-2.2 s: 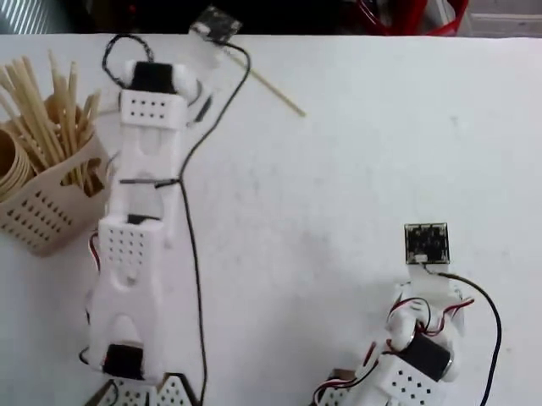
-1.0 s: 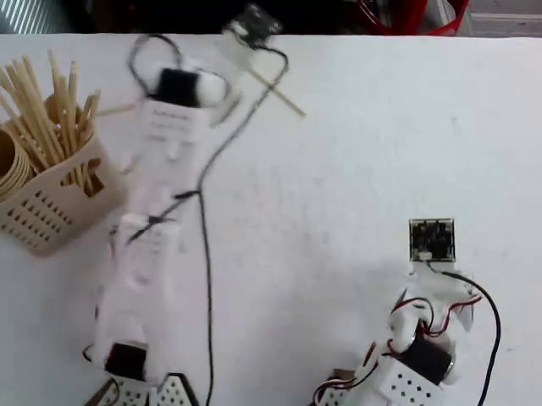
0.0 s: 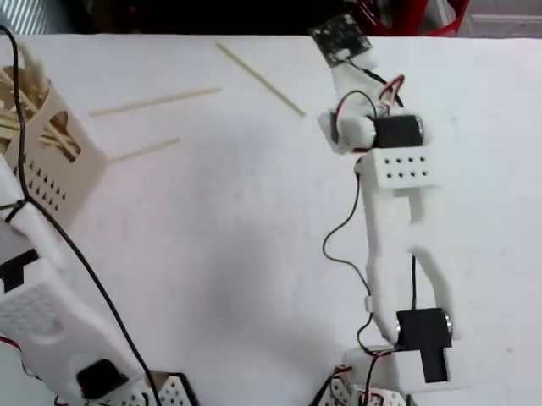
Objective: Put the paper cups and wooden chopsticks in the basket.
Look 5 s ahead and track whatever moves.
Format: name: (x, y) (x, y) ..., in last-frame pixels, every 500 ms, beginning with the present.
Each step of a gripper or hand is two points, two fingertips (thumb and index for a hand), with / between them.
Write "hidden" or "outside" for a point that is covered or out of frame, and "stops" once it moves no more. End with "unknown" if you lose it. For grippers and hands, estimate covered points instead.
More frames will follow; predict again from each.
left gripper: outside outside outside outside outside (85, 230)/(71, 228) (113, 265)/(102, 263) (122, 277)/(112, 275) stops
right gripper: (337, 120)/(347, 116) (342, 135)/(352, 131) (341, 148)/(351, 143) (346, 159)/(356, 154) (350, 184)/(360, 180) (347, 258)/(356, 254) (365, 289)/(374, 286) (392, 295)/(402, 295) (397, 296)/(407, 296) stops

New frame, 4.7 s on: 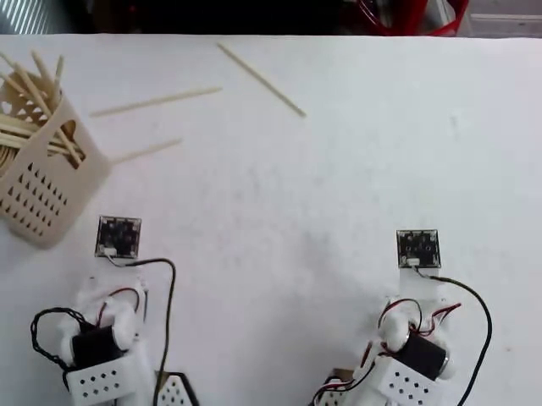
beige plastic basket: (36, 162) (36, 162) (36, 162) (39, 163) (41, 164) (41, 164) (41, 164) (41, 164) (41, 164) (79, 195) (90, 203)
stack of brown paper cups: (2, 159) (2, 159) (2, 159) (3, 160) (4, 161) (4, 161) (4, 161) (4, 161) (4, 161) (29, 177) (37, 182)
wooden chopstick: (261, 79) (261, 79) (261, 79) (261, 79) (262, 79) (246, 104) (252, 154) (278, 210) (284, 221) stops
wooden chopstick: (156, 101) (156, 101) (156, 101) (156, 101) (206, 98) (233, 113) (248, 168) (280, 242) (286, 256) stops
wooden chopstick: (117, 160) (117, 160) (117, 160) (182, 137) (252, 122) (277, 128) (301, 163) (338, 212) (346, 220) stops
hand on the left: outside outside (180, 145)/(176, 124) (217, 132)/(225, 91) (258, 122)/(265, 84) (275, 128)/(277, 101) outside outside (31, 209)/(3, 200) (56, 233)/(9, 217) outside

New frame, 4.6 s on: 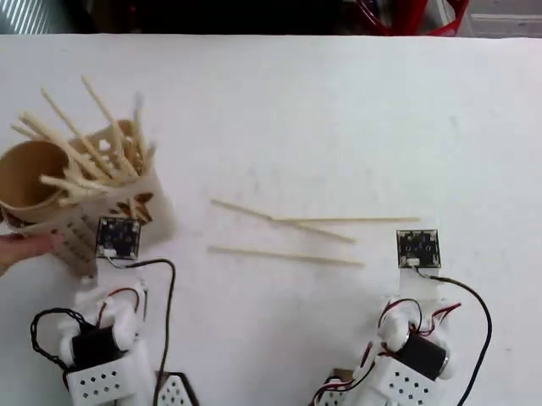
wooden chopstick: (284, 221) (284, 221) (284, 221) (284, 221) (284, 221) (284, 221) (284, 221) (295, 215) (312, 192) (324, 100) (207, 28)
wooden chopstick: (346, 220) (346, 220) (346, 220) (346, 220) (346, 220) (346, 220) (346, 220) (344, 227) (348, 223) (346, 168) (224, 88)
right gripper: (397, 296)/(407, 296) (391, 294)/(402, 293) (386, 291)/(396, 289) (376, 284)/(386, 279) (348, 257)/(359, 242) (320, 230)/(332, 205) (308, 237)/(316, 211) (314, 229)/(320, 214) (326, 210)/(331, 204) (329, 137)/(338, 134) (204, 50)/(217, 45)

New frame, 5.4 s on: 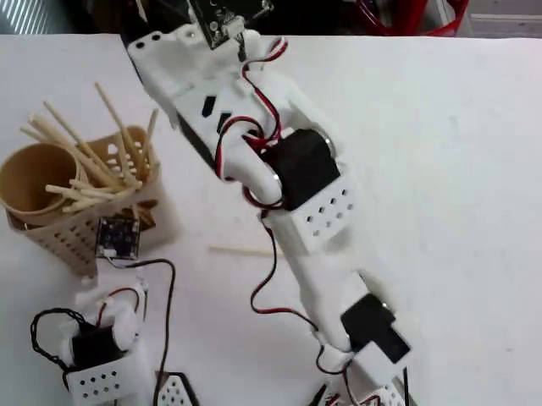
wooden chopstick: (135, 4) (49, 35) (52, 59) (76, 56) (82, 76) (76, 100) (98, 123) (120, 146) (138, 165) stops
wooden chopstick: (156, 49) (82, 82) (84, 108) (103, 109) (114, 131) (121, 161) (131, 185) (142, 210) (150, 230) stops
right gripper: (124, 3)/(137, 0) (46, 46)/(60, 39) (52, 75)/(64, 69) (80, 82)/(93, 76) (95, 110)/(106, 104) (102, 145)/(113, 139) (142, 169)/(152, 156) (182, 192)/(191, 173) (231, 231)/(238, 204) (273, 272)/(275, 243) (276, 270)/(277, 255)

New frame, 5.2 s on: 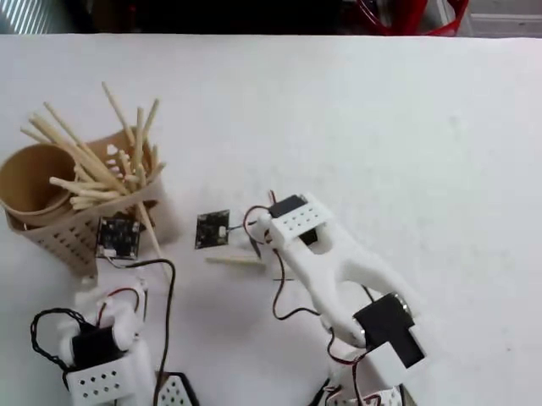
wooden chopstick: (284, 265) (313, 233) (229, 141) (141, 70) (83, 92) (117, 163) (159, 233) stops
left gripper: (124, 279)/(113, 277) (124, 279)/(113, 277) (123, 279)/(113, 277) (122, 279)/(112, 277) (124, 279)/(113, 277) (124, 279)/(113, 277) (116, 277)/(106, 275) (95, 272)/(86, 271) (75, 266)/(67, 267) (70, 268)/(44, 259) (98, 244)/(80, 240)
right gripper: (276, 267)/(277, 261) (307, 232)/(312, 226) (220, 139)/(229, 132) (129, 64)/(142, 56) (64, 72)/(81, 61) (70, 89)/(98, 71) (115, 120)/(146, 100) (209, 190)/(229, 177) (303, 261)/(311, 255) (301, 277)/(308, 271) (295, 261)/(302, 256)

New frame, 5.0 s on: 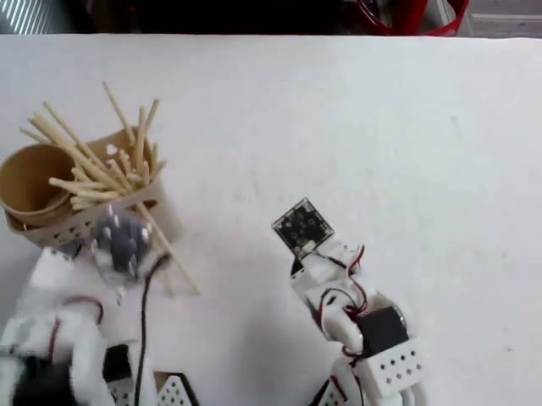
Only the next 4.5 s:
wooden chopstick: (159, 233) (159, 233) (159, 233) (159, 233) (159, 233) (157, 229) (155, 223) (159, 218) stops
right gripper: (295, 261)/(302, 256) (252, 265)/(258, 259) (214, 267)/(219, 262) (200, 269)/(205, 263) (164, 267)/(175, 255) (140, 265)/(154, 251) (155, 266)/(167, 256) (196, 266)/(203, 258) (201, 247)/(208, 239) (169, 254)/(174, 247)

